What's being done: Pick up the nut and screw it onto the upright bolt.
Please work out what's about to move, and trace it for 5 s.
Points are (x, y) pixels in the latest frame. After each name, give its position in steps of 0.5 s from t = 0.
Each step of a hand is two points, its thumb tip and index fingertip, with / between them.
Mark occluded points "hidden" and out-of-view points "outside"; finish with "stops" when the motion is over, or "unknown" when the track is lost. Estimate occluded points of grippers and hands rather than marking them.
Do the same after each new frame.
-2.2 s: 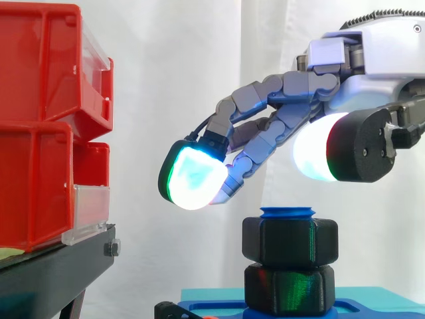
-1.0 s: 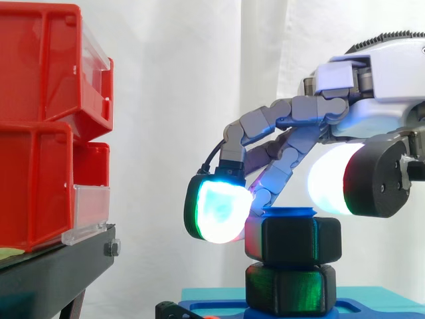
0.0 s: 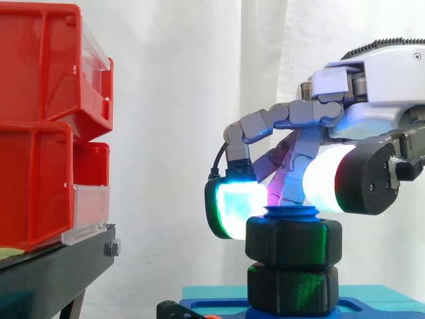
robot hand with glowing fingertips: (305, 184)/(244, 237) (299, 170)/(279, 222) (291, 140)/(267, 194) (287, 114)/(197, 180) (294, 140)/(190, 202) (300, 150)/(198, 211) (311, 175)/(209, 235) (308, 175)/(220, 236) (306, 176)/(236, 235) (302, 176)/(252, 233) (296, 162)/(249, 225)

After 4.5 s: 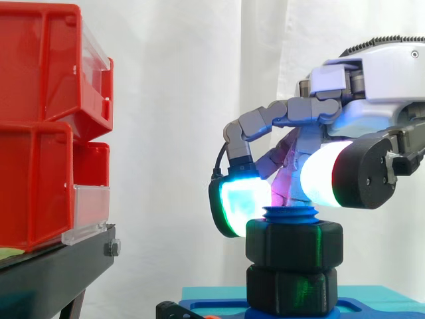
robot hand with glowing fingertips: (303, 177)/(252, 233) (297, 163)/(249, 226) (291, 149)/(247, 218) (287, 136)/(208, 202) (297, 144)/(194, 209) (305, 160)/(204, 224) (307, 174)/(213, 232) (309, 181)/(221, 236) (308, 182)/(234, 237) (306, 183)/(254, 235) (299, 162)/(243, 220)

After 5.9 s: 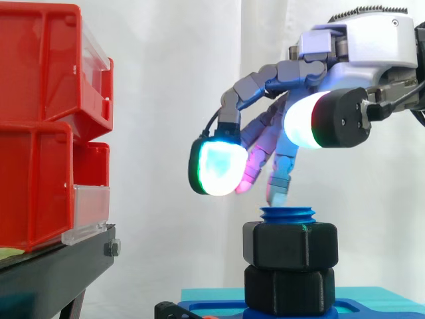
robot hand with glowing fingertips: (286, 124)/(219, 192) (281, 104)/(192, 179) (292, 133)/(190, 197) (309, 183)/(209, 238) (307, 191)/(216, 243) (305, 191)/(231, 243) (303, 191)/(243, 243) (301, 191)/(265, 240) (301, 187)/(300, 233) (300, 184)/(279, 246) (313, 167)/(267, 228)

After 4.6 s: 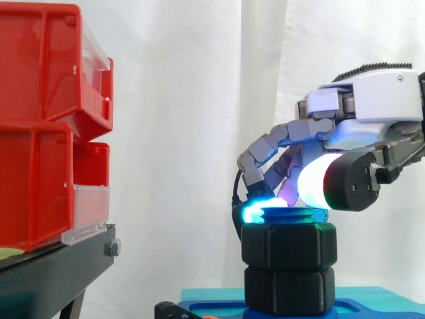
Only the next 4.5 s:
robot hand with glowing fingertips: (299, 184)/(275, 249) (315, 164)/(266, 225) (359, 135)/(309, 188) (386, 109)/(337, 162) (402, 134)/(361, 174) (419, 159)/(384, 185) (424, 162)/(388, 182) (424, 157)/(384, 176) stops

